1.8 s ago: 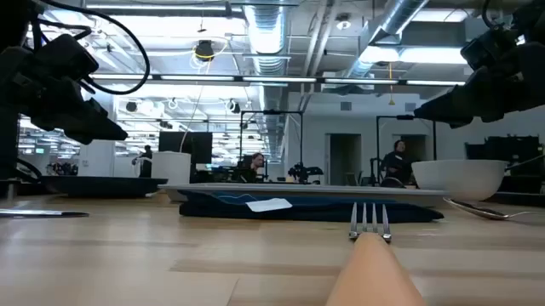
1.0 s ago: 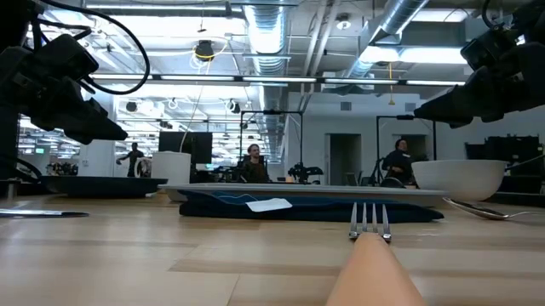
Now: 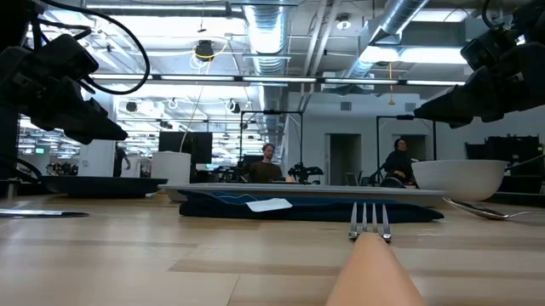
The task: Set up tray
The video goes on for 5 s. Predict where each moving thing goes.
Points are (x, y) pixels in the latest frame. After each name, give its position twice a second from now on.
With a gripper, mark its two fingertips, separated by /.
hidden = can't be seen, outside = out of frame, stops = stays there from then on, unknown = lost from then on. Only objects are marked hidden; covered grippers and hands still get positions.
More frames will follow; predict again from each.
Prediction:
robot's left gripper: (125, 137)/(119, 134) (125, 137)/(119, 134) (125, 137)/(119, 134) (129, 129)/(124, 125) (150, 81)/(152, 78) outside (179, 1)/outside (186, 92)/(188, 93) (184, 131)/(185, 131) (180, 136)/(180, 136) (169, 145)/(168, 145)

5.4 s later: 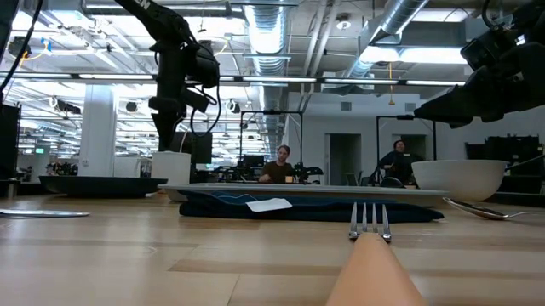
white mug: (171, 173) (171, 173) (171, 173) (171, 173) (171, 173) (171, 173) (179, 165) (190, 156) (200, 147) (215, 144) (224, 143)
robot's left gripper: (168, 147)/(166, 147) (168, 146)/(165, 147) (170, 147)/(168, 148) (168, 158)/(166, 159) (167, 161)/(165, 163) (166, 161)/(165, 163) (165, 162)/(165, 162) (170, 154)/(170, 155) (194, 138)/(194, 138) (208, 135)/(208, 135) (217, 133)/(217, 134)

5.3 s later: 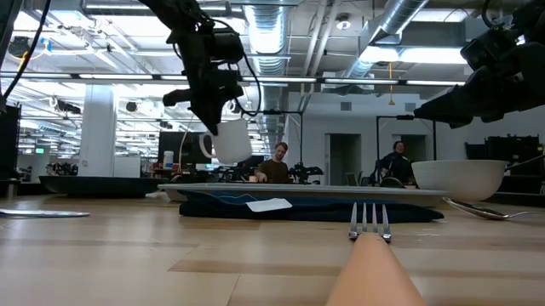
white mug: (229, 142) (231, 151) (226, 155) (226, 160) (226, 162) (225, 162) (224, 163) (223, 168) stops
robot's left gripper: (217, 135)/(217, 135) (220, 145)/(219, 145) (214, 146)/(213, 146) (216, 153)/(216, 153) (213, 154)/(213, 154) (212, 154)/(212, 154) (213, 155)/(213, 155) (213, 161)/(213, 161) (213, 160)/(212, 161) (215, 159)/(212, 160) (216, 157)/(207, 160)

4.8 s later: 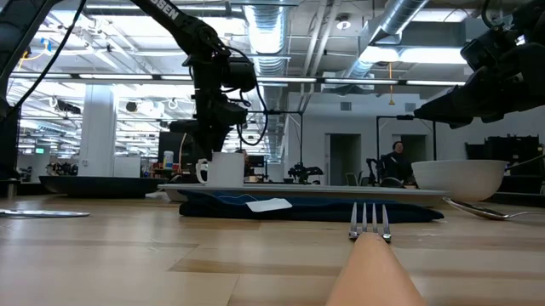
robot's left gripper: (216, 158)/(209, 160) (217, 155)/(207, 159) (217, 152)/(208, 156) (218, 148)/(210, 153) (200, 137)/(193, 143) (138, 137)/(131, 138) (133, 135)/(129, 126) (133, 130)/(125, 121) (111, 136)/(108, 131) (97, 154)/(89, 153) (95, 167)/(89, 169)

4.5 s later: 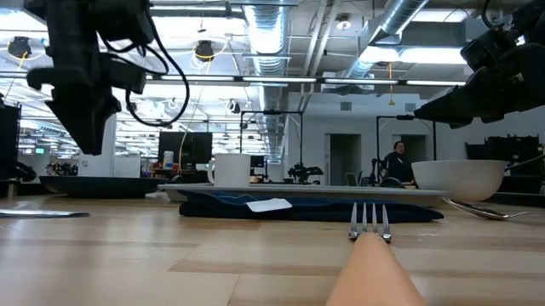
dark blue plate: (103, 186) (103, 186) (102, 186) (100, 186) (98, 186) (96, 185) (100, 182) (124, 167) (161, 144) (199, 146) (237, 149)
robot's left gripper: (98, 155)/(90, 155) (94, 168)/(88, 170) (84, 189)/(76, 194) (86, 196)/(78, 203) (89, 194)/(81, 201) (89, 195)/(86, 197) (84, 185)/(83, 187) (110, 163)/(110, 163) (137, 145)/(137, 145) (199, 138)/(199, 138) (217, 149)/(217, 149)

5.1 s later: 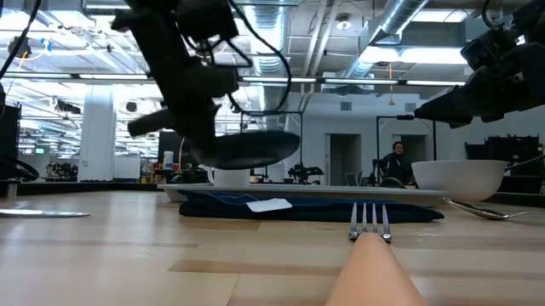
dark blue plate: (244, 150) (242, 165) (239, 180) (235, 184) stops
robot's left gripper: (214, 158)/(214, 158) (207, 186)/(206, 186) (203, 189)/(203, 189) (195, 192)/(194, 192) (194, 193)/(191, 194) (204, 180)/(190, 188) (203, 146)/(189, 149) (232, 45)/(222, 39) (202, 12)/(195, 1) (176, 56)/(168, 45) (174, 70)/(167, 61)

